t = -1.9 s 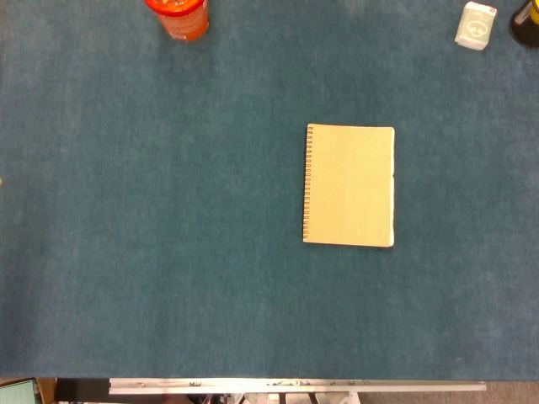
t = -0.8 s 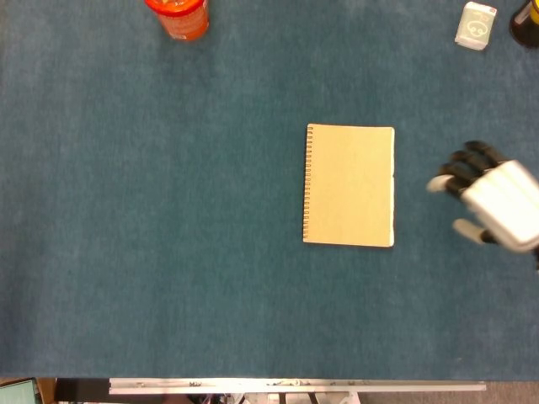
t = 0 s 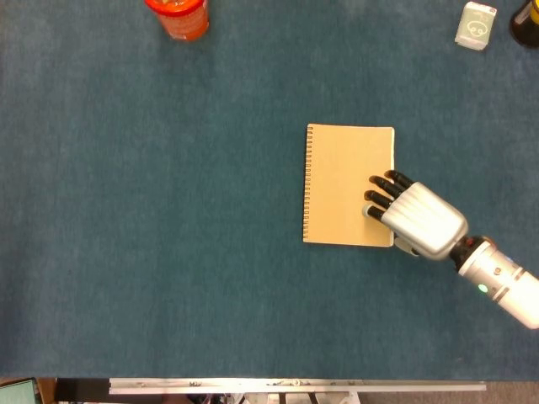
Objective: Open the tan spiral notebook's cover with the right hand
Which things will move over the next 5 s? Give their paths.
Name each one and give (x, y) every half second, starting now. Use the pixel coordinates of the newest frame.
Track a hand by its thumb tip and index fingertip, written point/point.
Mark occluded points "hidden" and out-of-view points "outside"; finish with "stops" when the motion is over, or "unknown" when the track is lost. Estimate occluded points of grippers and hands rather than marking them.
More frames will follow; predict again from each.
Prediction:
tan spiral notebook: (349, 185) (349, 185) (347, 183) (343, 180) (343, 180) (358, 186) (370, 197) (351, 203) (337, 201) (368, 195) (399, 193)
five-fingered robot hand: (395, 240)/(366, 214) (395, 243)/(368, 220) (386, 237)/(361, 213) (379, 231)/(356, 209) (378, 228)/(359, 210) (395, 228)/(378, 211) (399, 233)/(380, 220) (362, 240)/(343, 230) (339, 239)/(320, 229) (394, 227)/(376, 214) (428, 222)/(409, 208)

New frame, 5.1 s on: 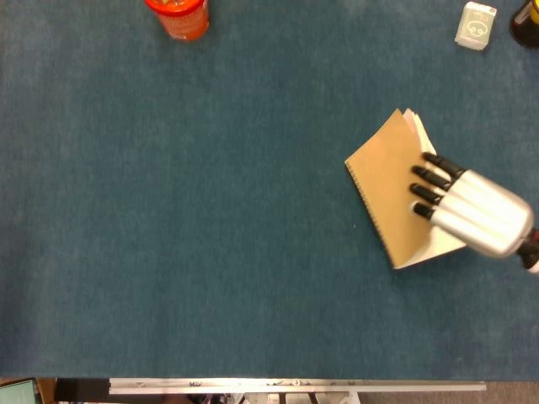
tan spiral notebook: (404, 193) (378, 201) (366, 200) (353, 195) (344, 193) (341, 195) stops
five-fingered robot hand: (432, 221)/(414, 207) (364, 238)/(344, 228) (317, 242)/(298, 235) (288, 235)/(269, 231) (267, 227)/(240, 214) (260, 217)/(214, 195) (291, 197)/(242, 172) (369, 195)/(313, 155) (450, 202)/(404, 146) (442, 212)/(399, 165) (405, 209)/(360, 167)

